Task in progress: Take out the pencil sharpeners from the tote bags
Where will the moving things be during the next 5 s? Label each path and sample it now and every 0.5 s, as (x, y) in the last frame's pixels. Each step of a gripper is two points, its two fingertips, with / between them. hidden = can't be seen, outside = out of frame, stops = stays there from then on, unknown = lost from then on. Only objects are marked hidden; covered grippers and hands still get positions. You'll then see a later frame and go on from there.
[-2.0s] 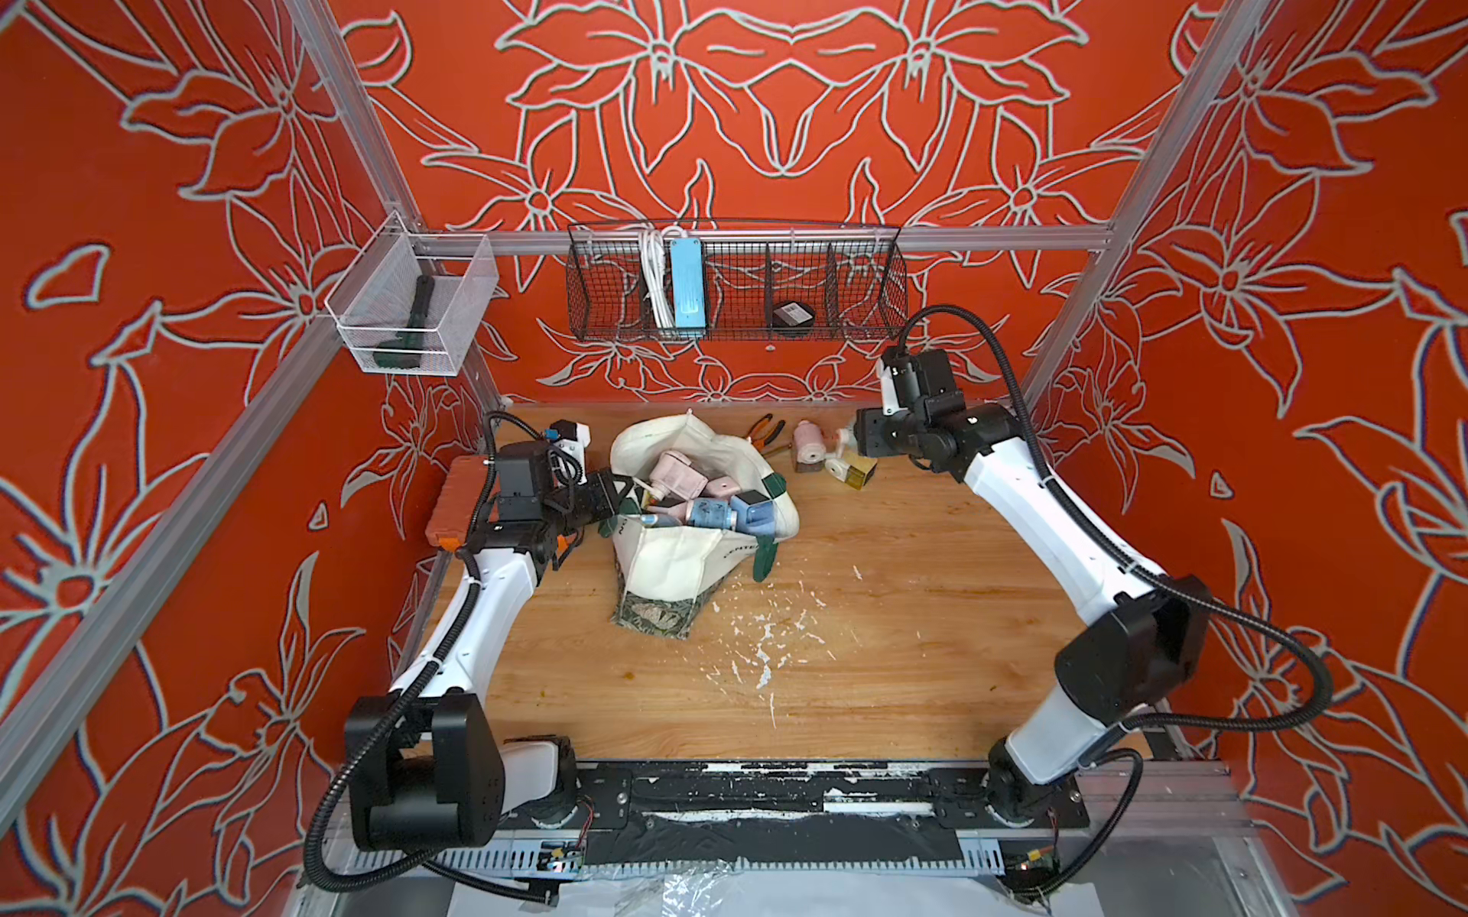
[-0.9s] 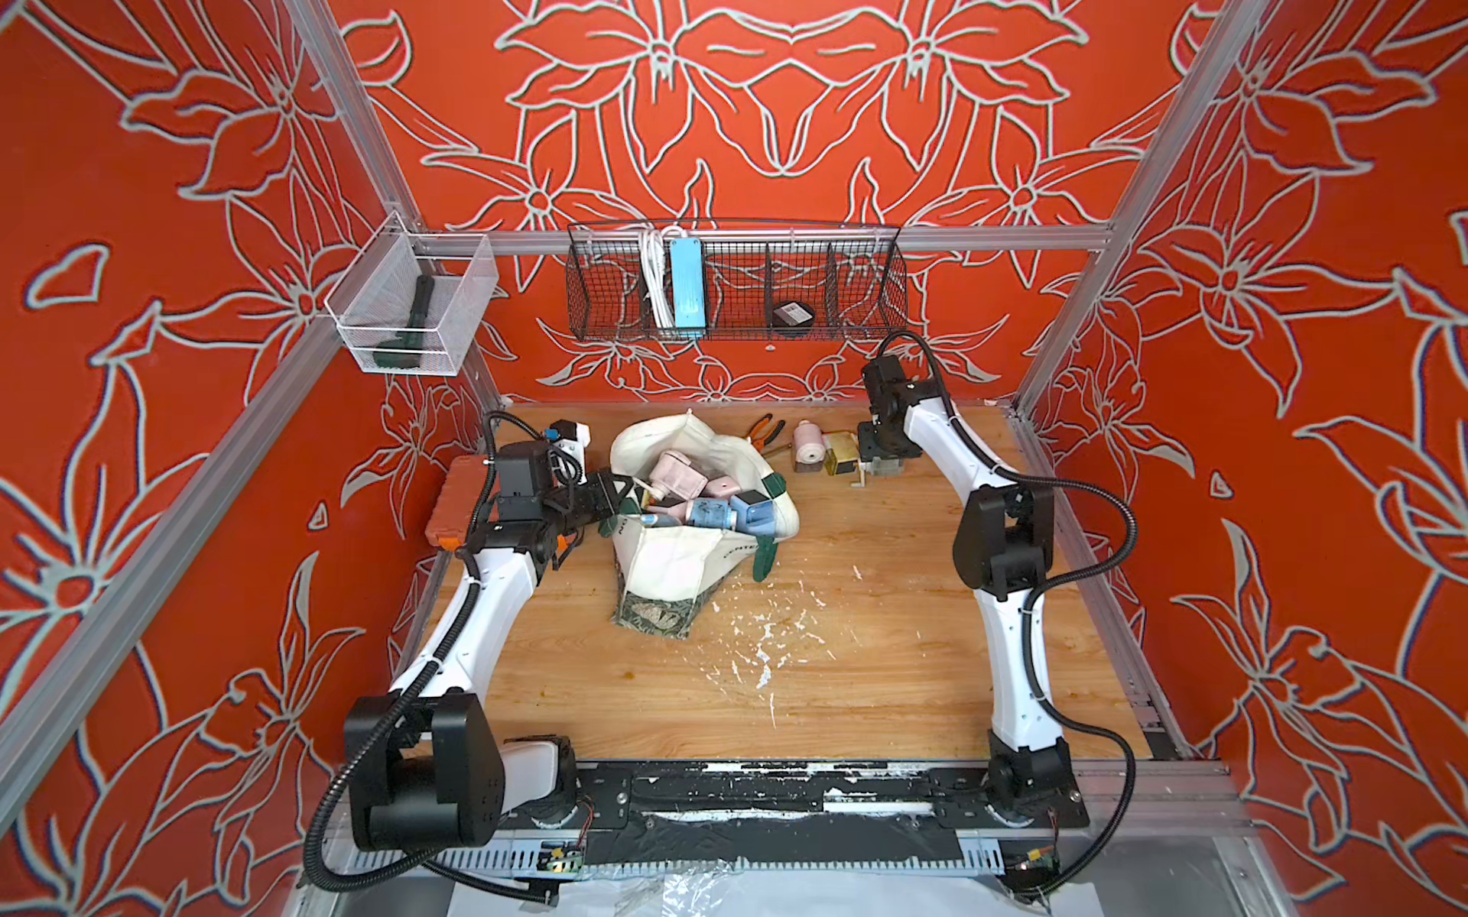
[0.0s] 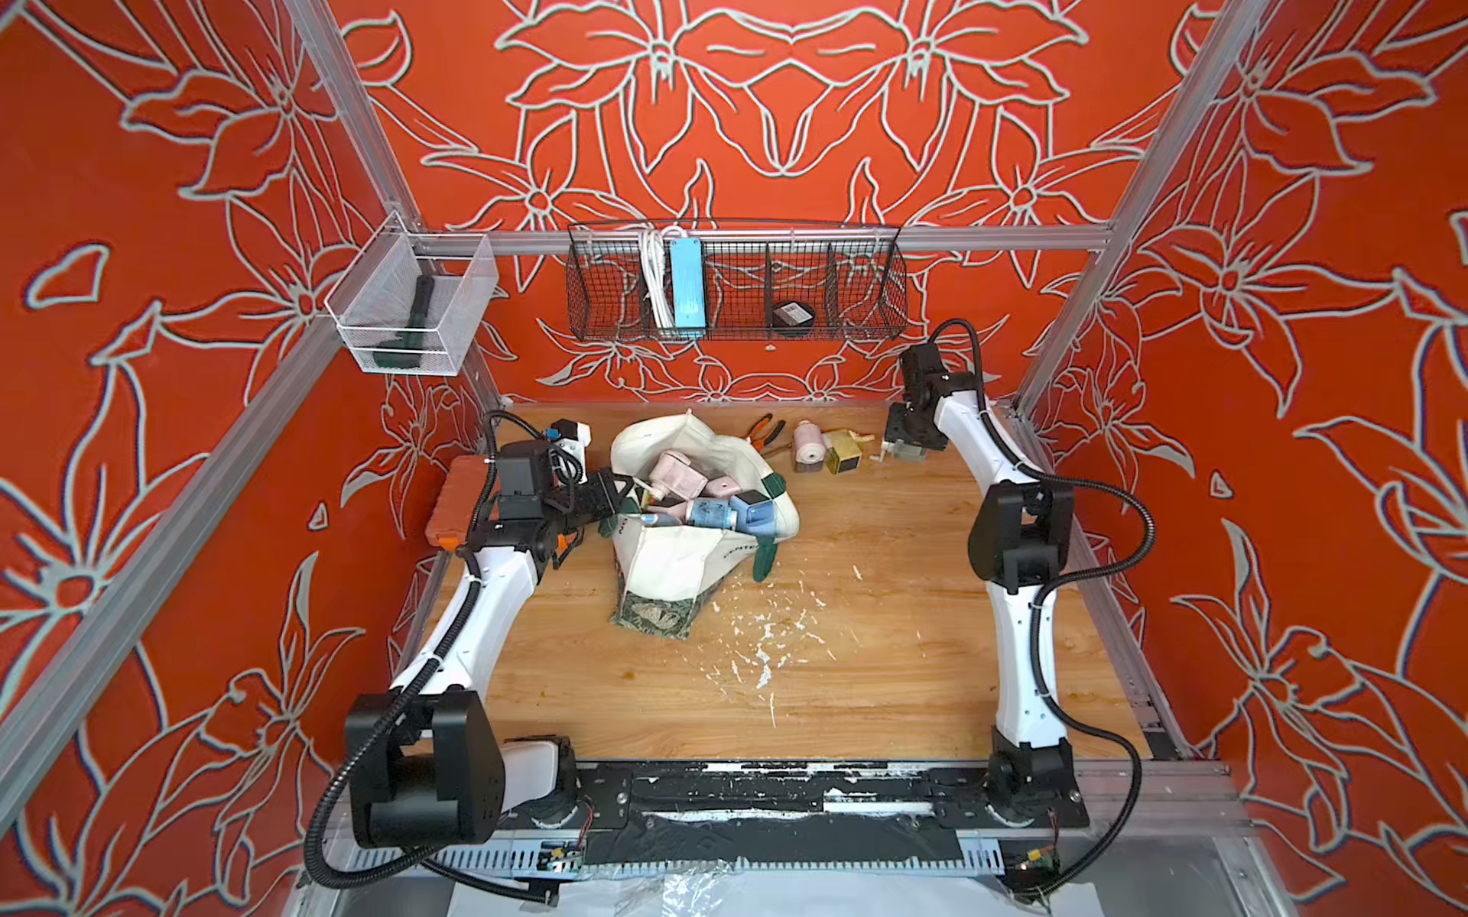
rounded blue pencil sharpener: (713, 514) (713, 514) (713, 514) (713, 514) (713, 514) (713, 514) hidden hidden (695, 568) (700, 562) (696, 555)
boxy blue pencil sharpener: (663, 523) (663, 523) (663, 523) (663, 523) (663, 523) (662, 528) (660, 541) stops
boxy blue pencil sharpener: (759, 520) (759, 520) (759, 520) (759, 520) (759, 520) (759, 520) hidden hidden hidden (741, 601) (743, 596)
pink pencil sharpener: (679, 477) (679, 477) (679, 477) (679, 477) (679, 477) (684, 481) (698, 492) (711, 502) stops
robot's right gripper: (895, 435)/(926, 441) (880, 434)/(909, 441) (877, 437)/(909, 446) (873, 444)/(909, 453) (880, 447)/(917, 456) (777, 505)/(799, 499) (737, 541)/(747, 536) (675, 616)/(684, 606) (699, 574)/(720, 551) stops

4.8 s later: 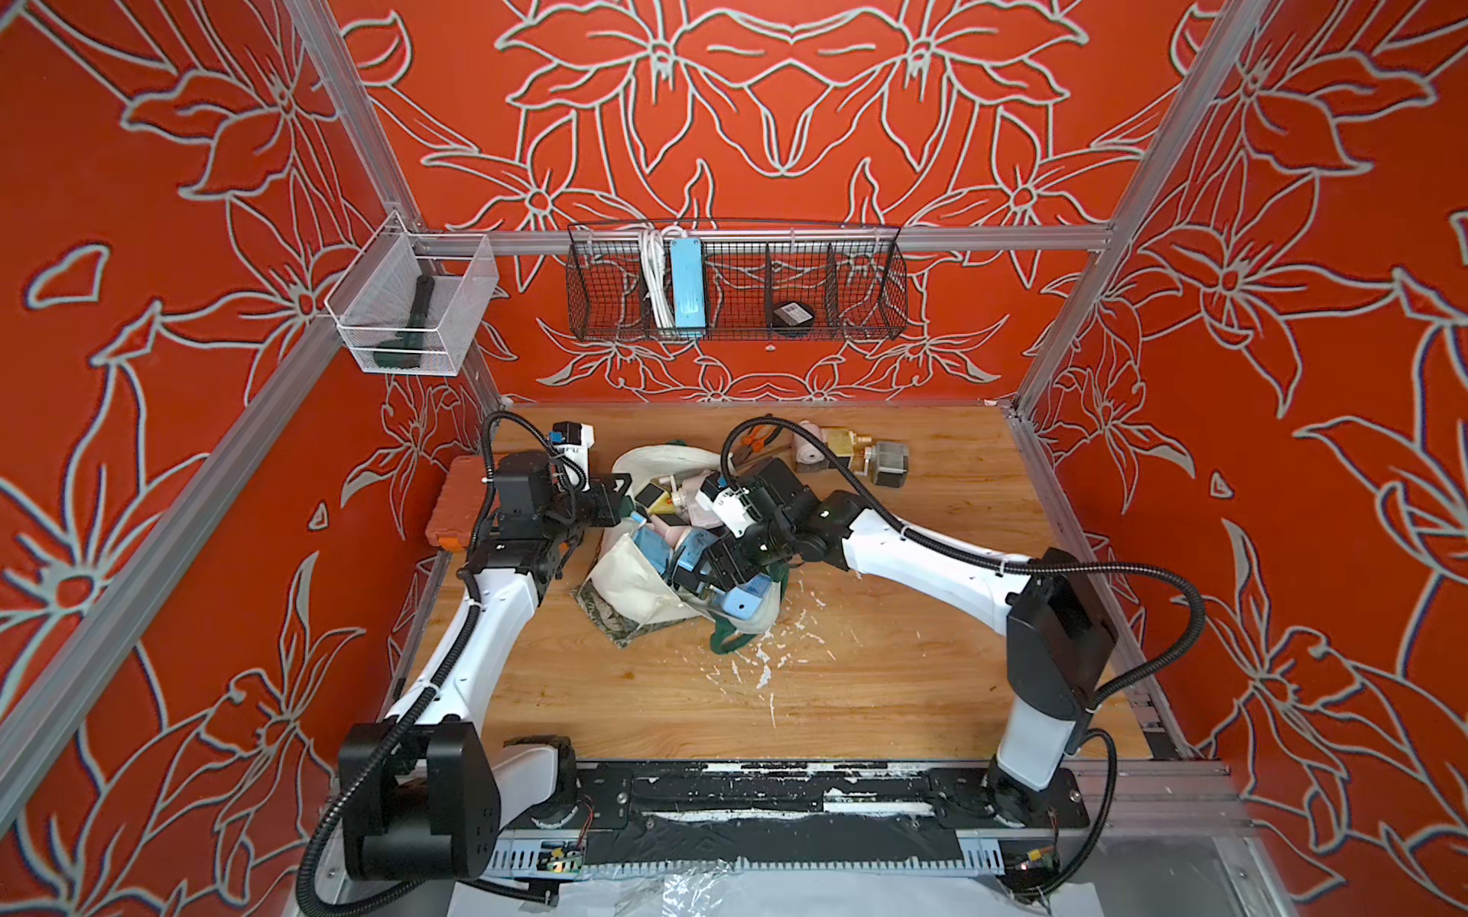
rounded blue pencil sharpener: (697, 555) (695, 555) (697, 566) (697, 570) (695, 573) (693, 575) (690, 584) (687, 592) (683, 601) stops
boxy blue pencil sharpener: (743, 596) (743, 596) (743, 596) (743, 594) (741, 594) (739, 594) (736, 602) (732, 611) (729, 619) stops
robot's right gripper: (693, 577)/(724, 554) (688, 575)/(722, 556) (691, 565)/(726, 546) (697, 552)/(733, 538) (680, 557)/(712, 552) (681, 565)/(705, 564) (683, 580)/(702, 577) (668, 591)/(690, 589) (676, 596)/(694, 592) (667, 607)/(688, 601) (665, 611)/(684, 604)

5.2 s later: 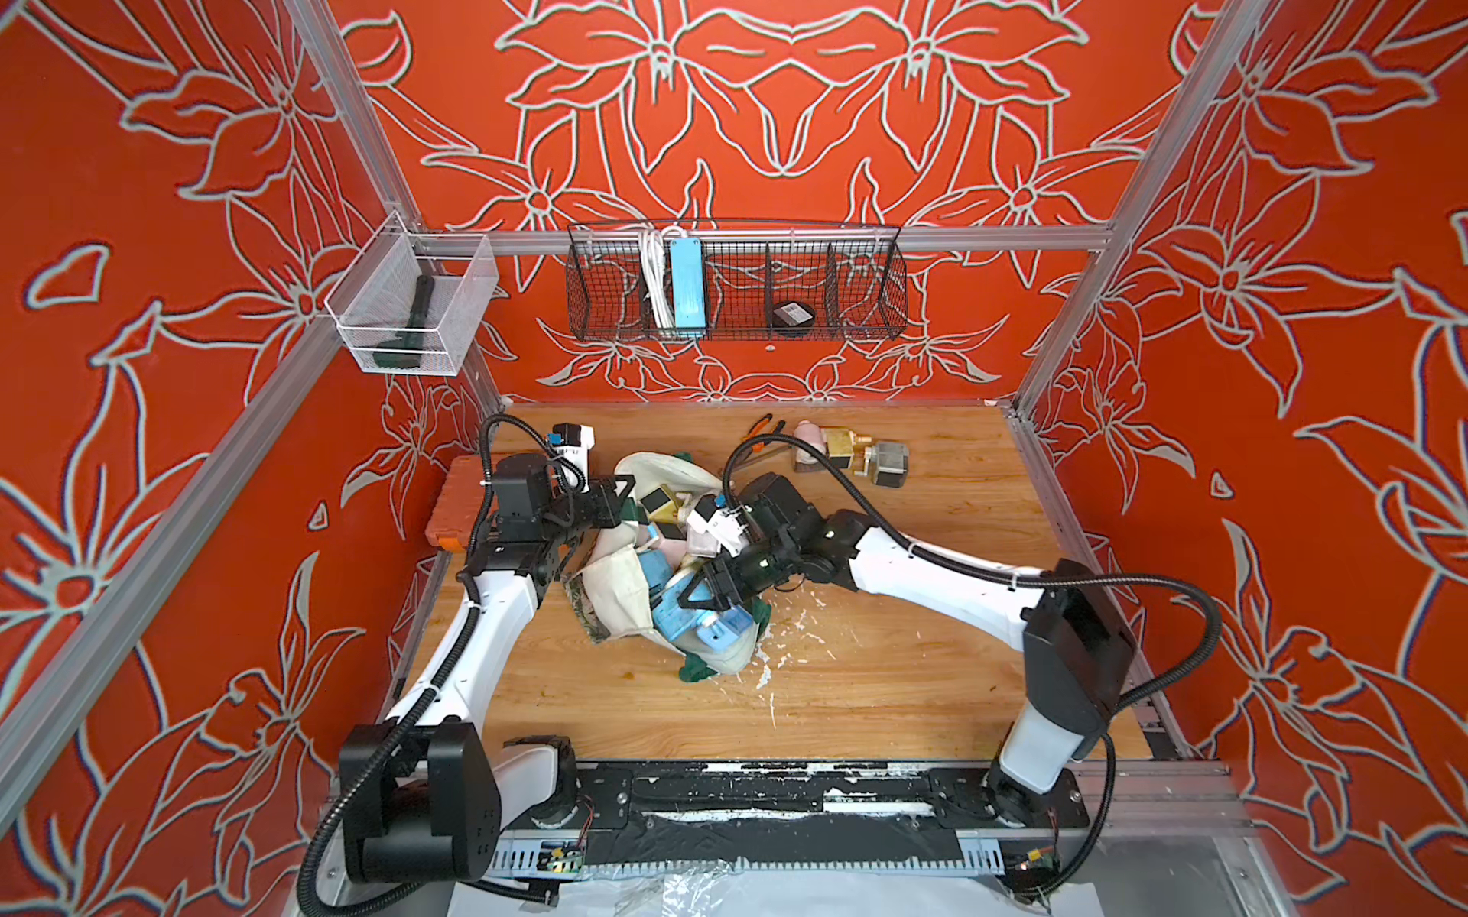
rounded blue pencil sharpener: (679, 605) (771, 532) (913, 484) (934, 465) stops
boxy blue pencil sharpener: (656, 569) (663, 598) stops
robot's right gripper: (681, 602)/(702, 593) (774, 531)/(802, 518) (901, 471)/(935, 468) (925, 448)/(958, 446) (914, 457)/(945, 455) (912, 455)/(952, 454) (866, 460)/(904, 459) (733, 597)/(759, 579) (730, 636)/(738, 586) (731, 657)/(709, 613) (727, 652)/(700, 615)

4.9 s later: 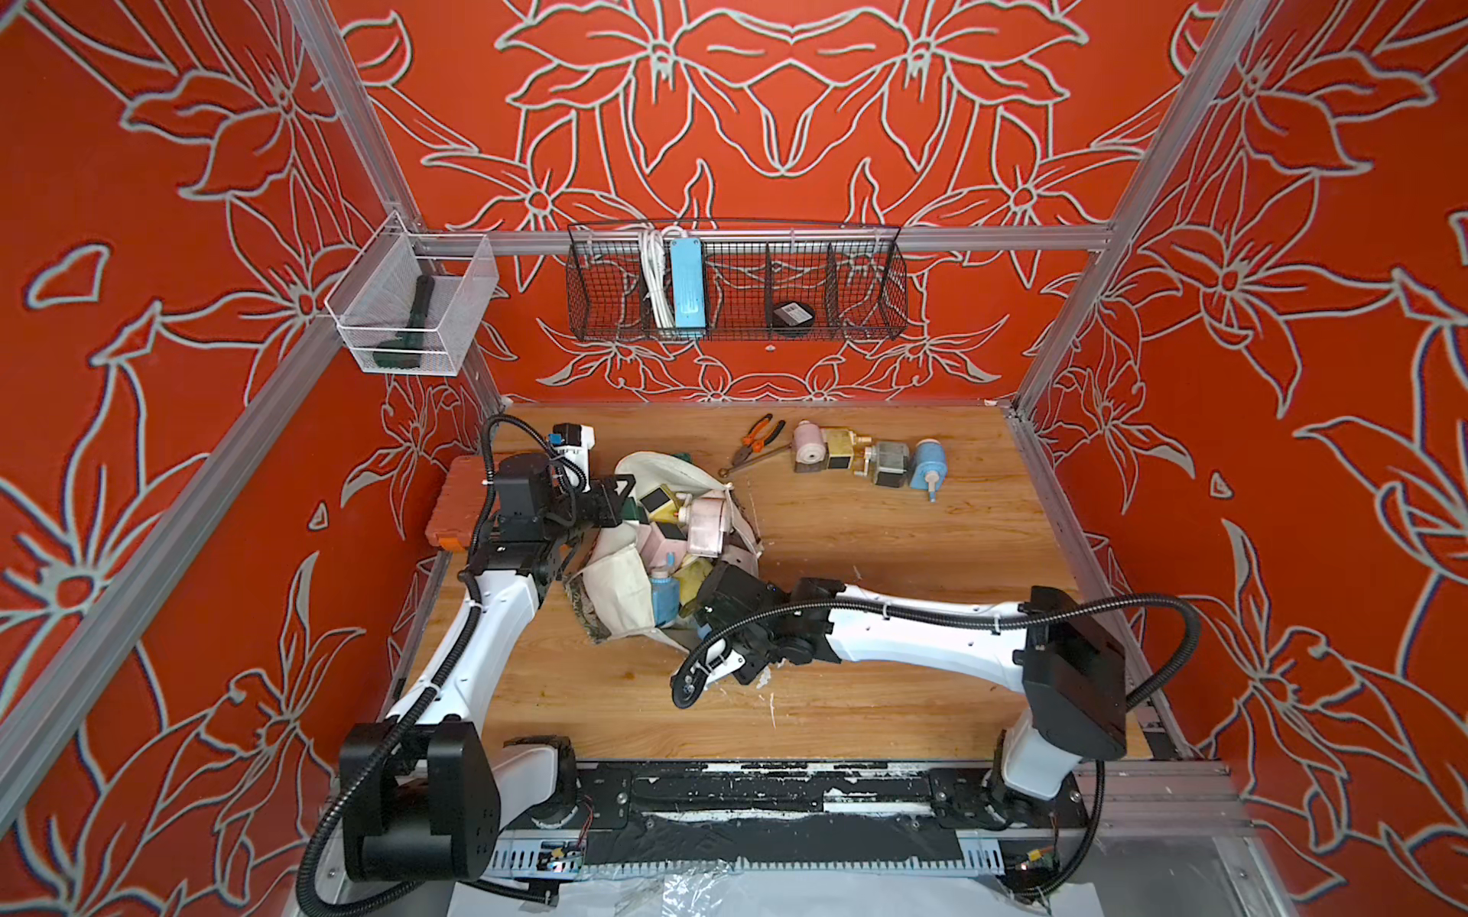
boxy blue pencil sharpener: (663, 598) (663, 594) (663, 589) (664, 591) (665, 594) hidden (679, 596) (679, 598) (677, 595) (679, 591) (707, 567)
robot's right gripper: (728, 657)/(702, 619) (723, 633)/(705, 604) (721, 600)/(719, 567) (690, 602)/(697, 559) (652, 622)/(661, 569) (642, 620)/(649, 575) (708, 574)/(726, 537) (680, 579)/(704, 544) (665, 619)/(688, 586) (667, 610)/(688, 586) (699, 578)/(723, 553)

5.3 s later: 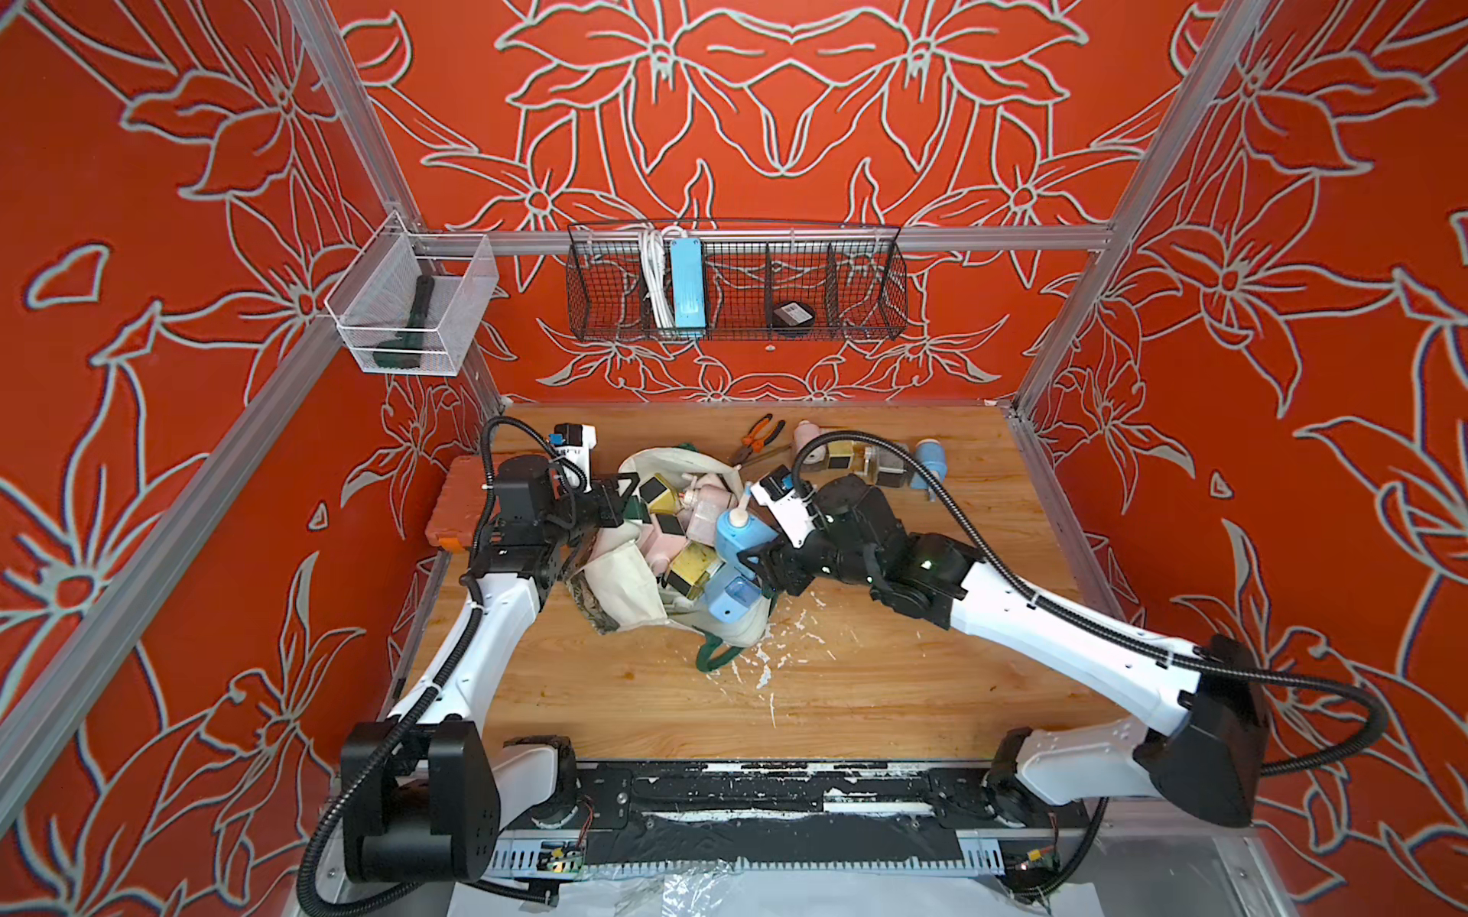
boxy blue pencil sharpener: (743, 536) (881, 488) (970, 458) (963, 463) (958, 468) (959, 469) (963, 472) hidden (963, 472) stops
robot's right gripper: (740, 555)/(765, 531) (892, 446)/(930, 441) (977, 450)/(1012, 460) (958, 460)/(990, 469) (951, 464)/(982, 472) (948, 463)/(984, 473) (947, 429)/(983, 441) (816, 514)/(843, 501) (721, 581)/(740, 561) (694, 540)/(730, 526) (698, 521)/(742, 522)

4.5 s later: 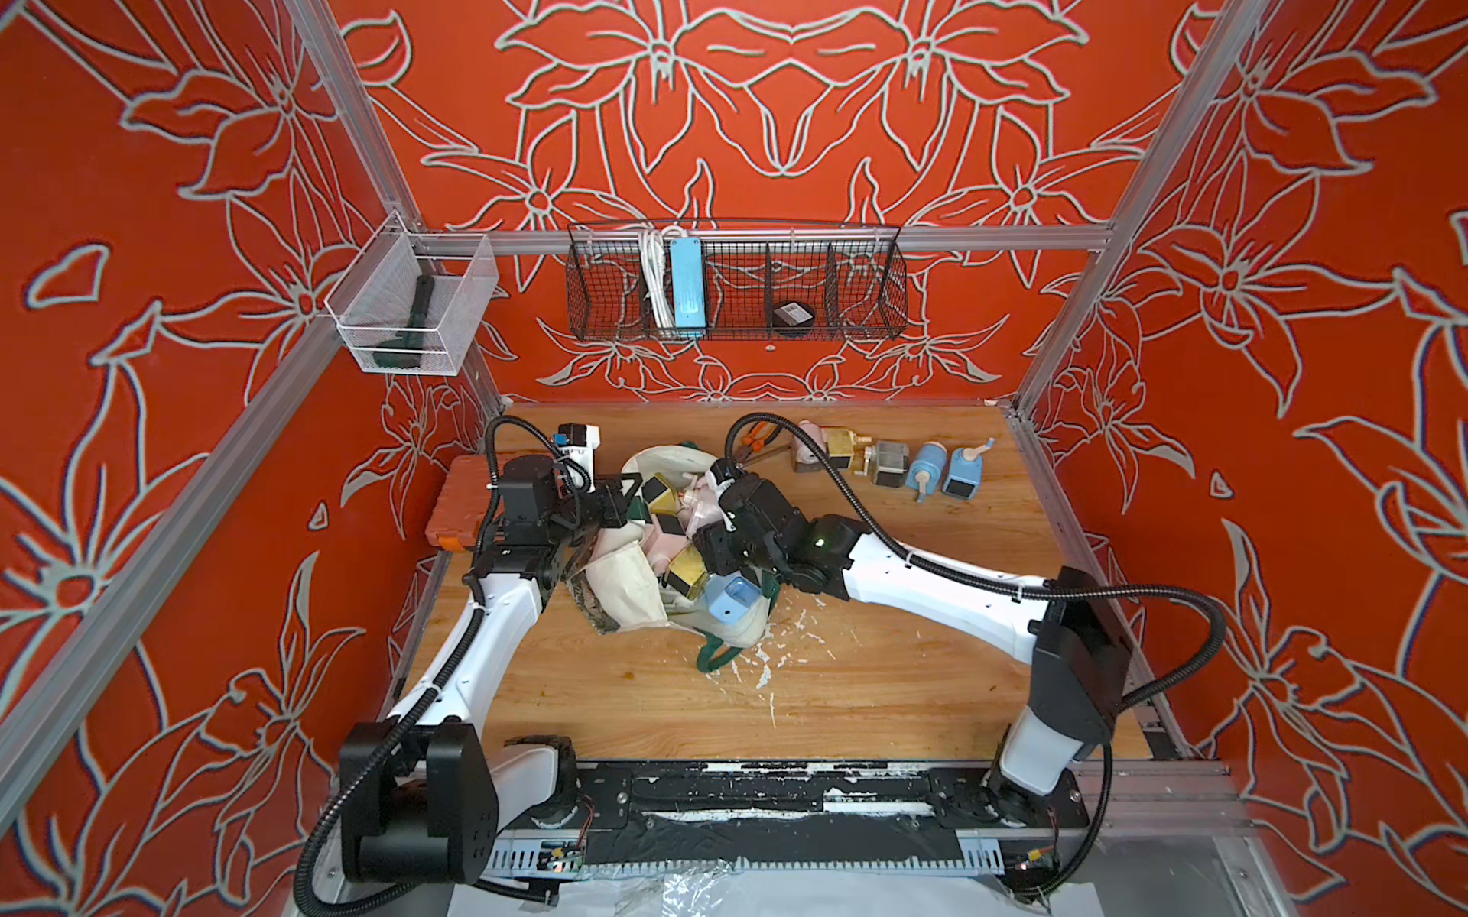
boxy blue pencil sharpener: (729, 596) (734, 590) (734, 585) (734, 587) (734, 587) (739, 575) (743, 566) (742, 563) stops
pink pencil sharpener: (704, 507) (697, 499) (690, 493) (688, 497) (690, 495) (688, 491) (686, 488) (684, 487) stops
robot's right gripper: (694, 540)/(730, 526) (698, 521)/(742, 522) (671, 508)/(708, 507) (654, 541)/(684, 526) (690, 522)/(728, 506) (675, 496)/(711, 486) (679, 510)/(706, 499) (680, 511)/(713, 498) (670, 506)/(693, 498) (674, 520)/(694, 510) (653, 510)/(674, 505)

